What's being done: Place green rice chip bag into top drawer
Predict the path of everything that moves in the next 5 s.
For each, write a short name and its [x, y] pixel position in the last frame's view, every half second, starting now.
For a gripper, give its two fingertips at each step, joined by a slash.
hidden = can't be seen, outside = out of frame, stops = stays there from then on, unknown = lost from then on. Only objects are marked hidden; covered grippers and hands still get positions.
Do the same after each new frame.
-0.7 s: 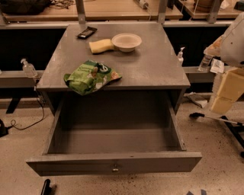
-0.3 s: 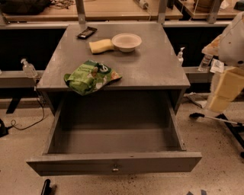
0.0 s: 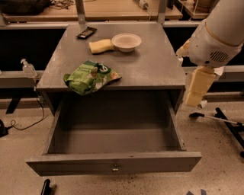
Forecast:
green rice chip bag: [91, 77] [91, 77] [91, 77] [91, 78] [90, 80] [96, 77] [113, 77] [128, 87] [133, 111] [131, 118] [126, 128]
robot gripper: [190, 105]/[177, 53] [145, 100]/[127, 50] [118, 96]/[96, 48] [102, 94]/[82, 52] [91, 93]/[78, 69] [96, 88]/[87, 68] [110, 87]/[103, 68] [123, 96]/[118, 77] [127, 118]/[124, 99] [125, 121]/[124, 101] [123, 121]/[124, 97]

